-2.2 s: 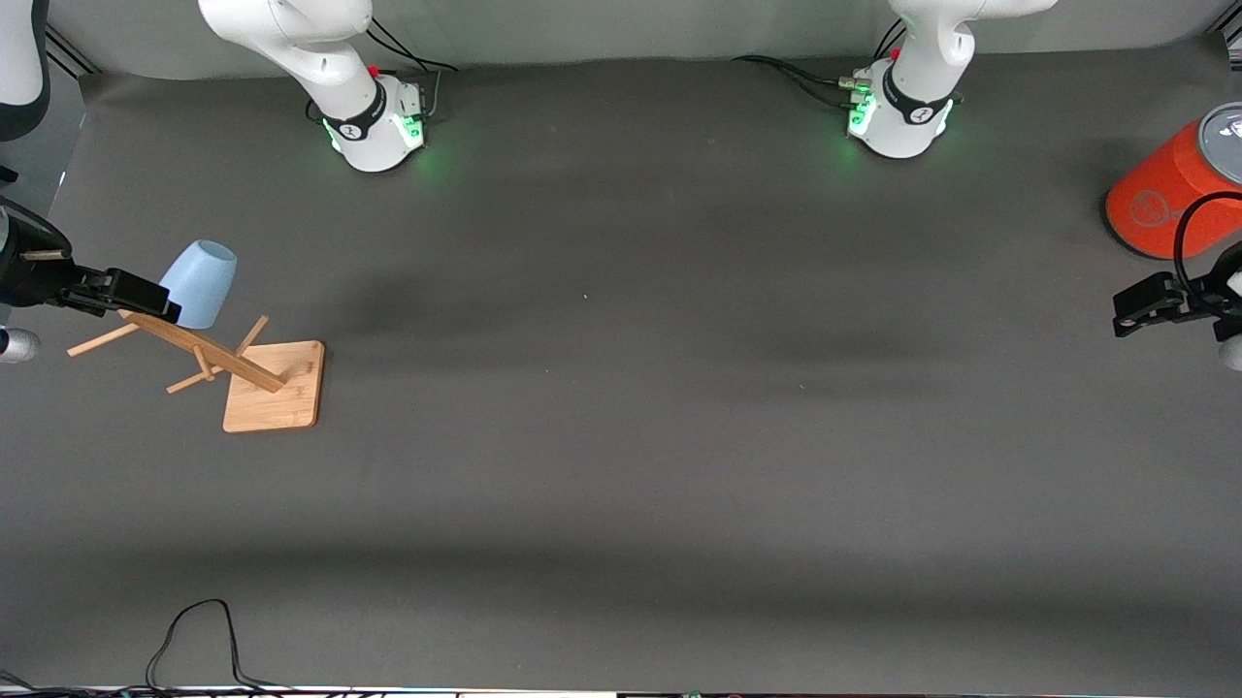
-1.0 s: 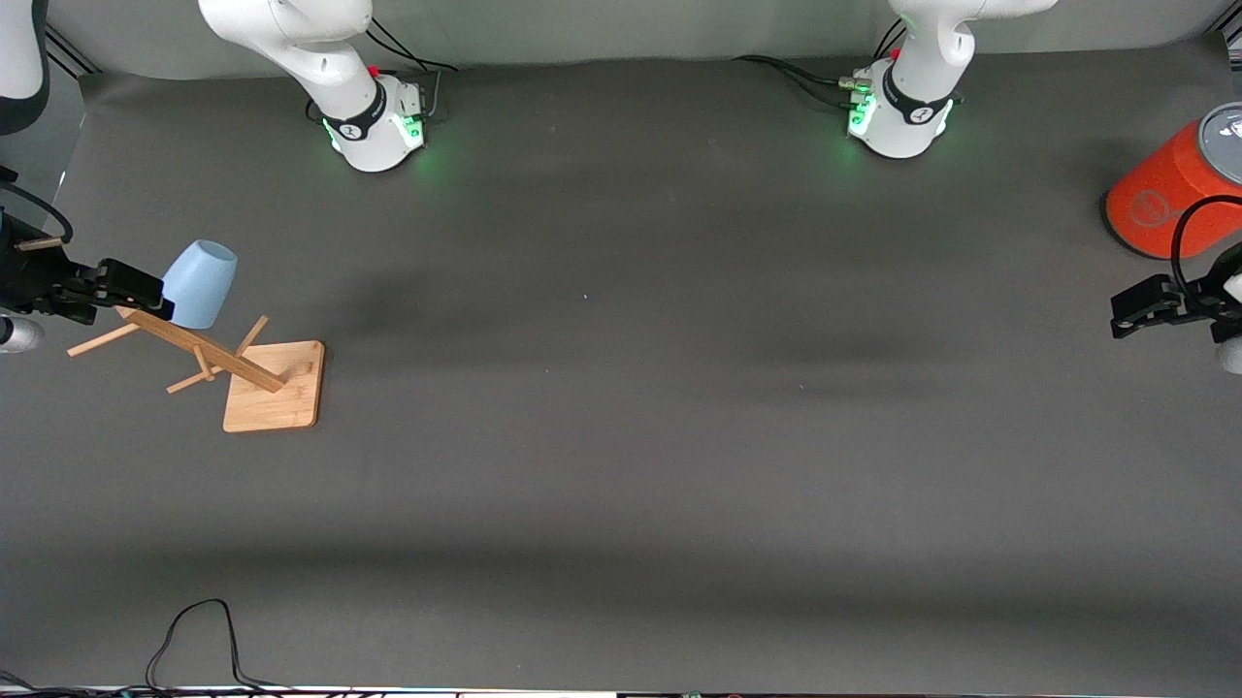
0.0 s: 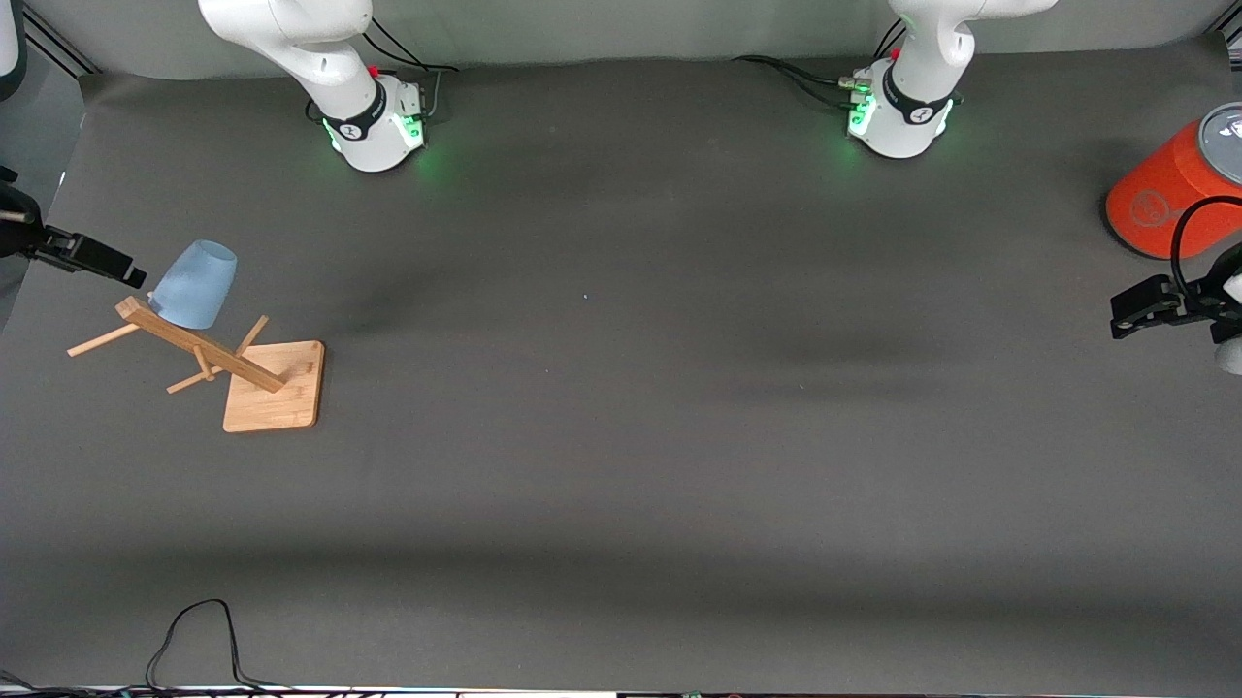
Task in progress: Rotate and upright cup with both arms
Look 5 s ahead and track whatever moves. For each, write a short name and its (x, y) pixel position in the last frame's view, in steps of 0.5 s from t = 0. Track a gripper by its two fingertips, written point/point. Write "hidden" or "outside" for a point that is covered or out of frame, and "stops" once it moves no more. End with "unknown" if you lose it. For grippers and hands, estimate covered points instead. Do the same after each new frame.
light blue cup: (196, 283) (196, 283) (196, 283) (196, 283) (196, 283) (196, 283) (205, 255) (253, 213) (393, 196) (511, 219) (591, 259)
robot's right gripper: (79, 267)/(140, 280) (112, 248)/(150, 291) (143, 253)/(177, 296) (172, 264)/(204, 305) (184, 272)/(213, 309) (186, 274)/(212, 308) (187, 256)/(214, 290) (226, 200)/(252, 238) (375, 174)/(393, 219) (547, 211)/(557, 259) (646, 263)/(647, 306)

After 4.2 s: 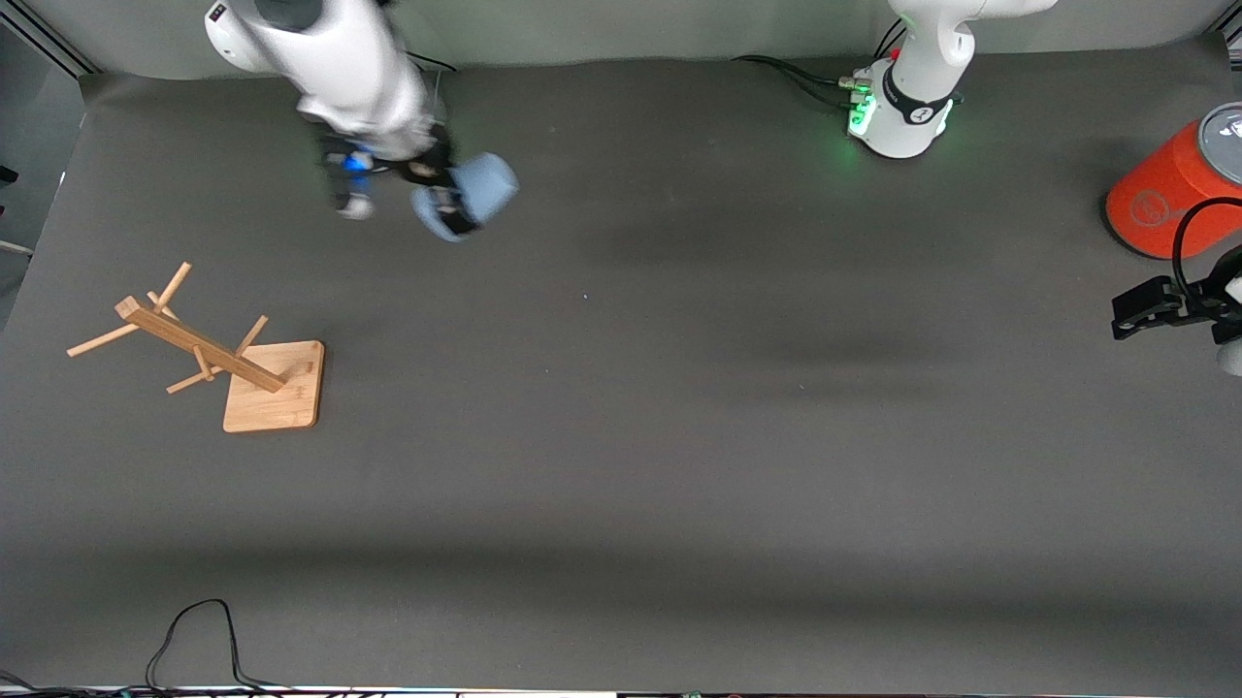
light blue cup: (466, 196) (546, 236) (626, 277) (676, 304) (681, 310) stops
robot's left gripper: (1120, 331)/(1213, 336) (1120, 332)/(1213, 336) (1120, 332)/(1213, 336) (1119, 332)/(1212, 336) (1117, 332)/(1210, 336) (1116, 332)/(1208, 336) (1112, 329)/(1203, 334) (1111, 328)/(1202, 332) (1071, 321)/(1159, 325) (904, 310)/(985, 299) (749, 317)/(816, 291)
robot's right gripper: (455, 181)/(470, 227) (606, 240)/(611, 287) (659, 273)/(659, 314) (668, 288)/(666, 327) (671, 288)/(668, 331) (673, 291)/(670, 335) (659, 258)/(658, 309) (528, 211)/(546, 275) (300, 211)/(343, 272) (151, 228)/(208, 269) (93, 294)/(163, 306)

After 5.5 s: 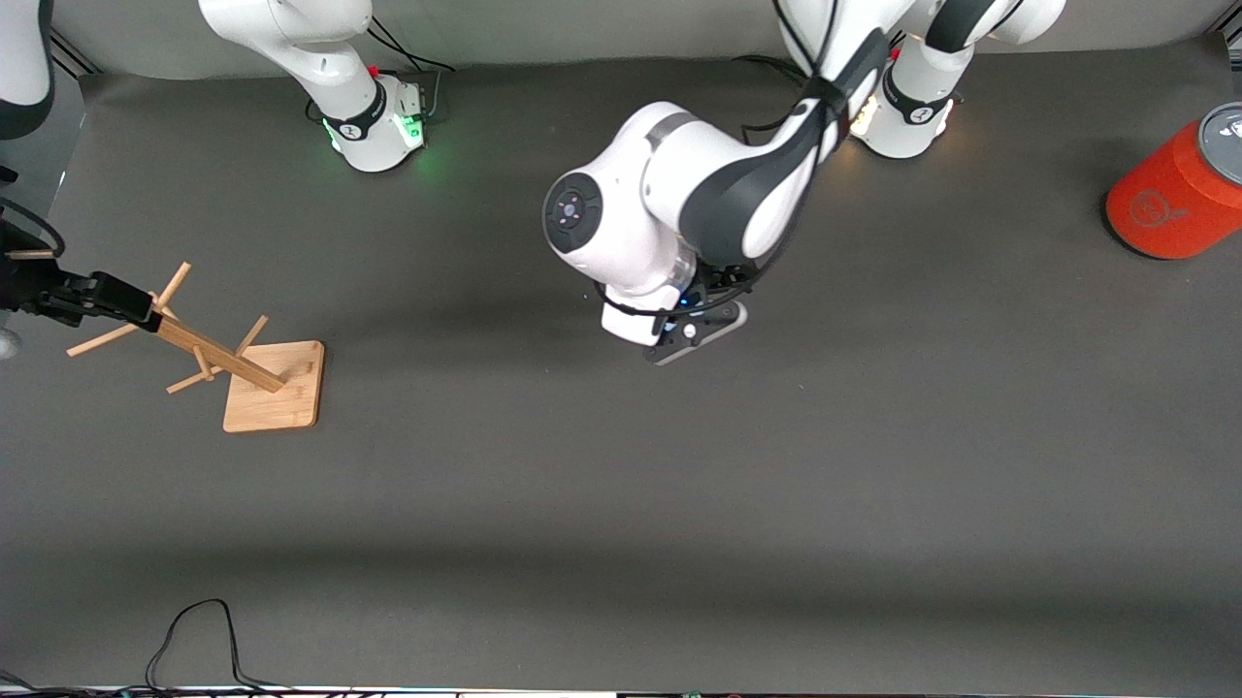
light blue cup: hidden hidden (683, 318) (683, 318) (683, 318) (683, 318) (683, 318) (678, 316) (676, 335) (681, 341) (713, 341)
robot's left gripper: (690, 317)/(745, 287) (682, 317)/(734, 289) (632, 335)/(682, 330) (642, 329)/(684, 344) (638, 325)/(675, 341) (645, 320)/(681, 336) (657, 322)/(682, 338) (674, 330)/(678, 333) (680, 346)/(684, 348) (697, 353)/(703, 353) (747, 337)/(753, 337)

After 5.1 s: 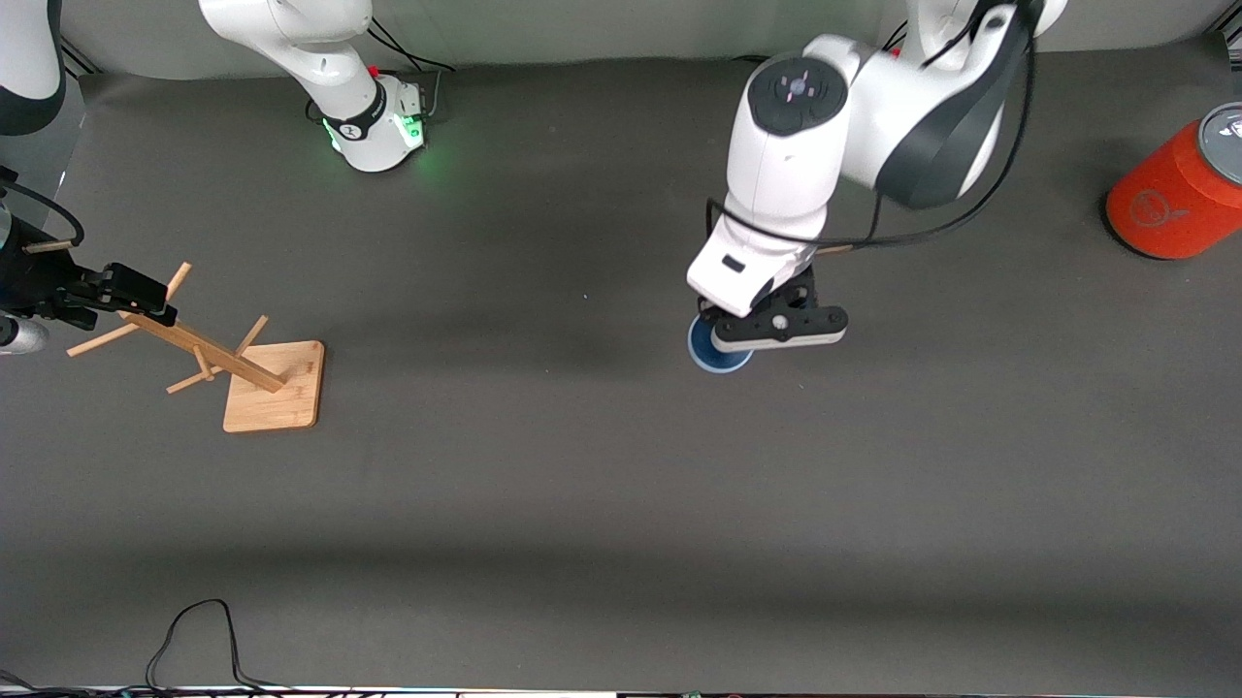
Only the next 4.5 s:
light blue cup: (720, 341) (677, 374) (672, 384) (670, 374) stops
robot's left gripper: (743, 344)/(749, 343) (694, 374)/(699, 374) (690, 389)/(695, 388) (675, 385)/(693, 382) (676, 384)/(735, 370) (801, 393)/(870, 379) (920, 358)/(997, 346) (1004, 314)/(1087, 306) (1059, 303)/(1145, 302) (1059, 283)/(1146, 283)

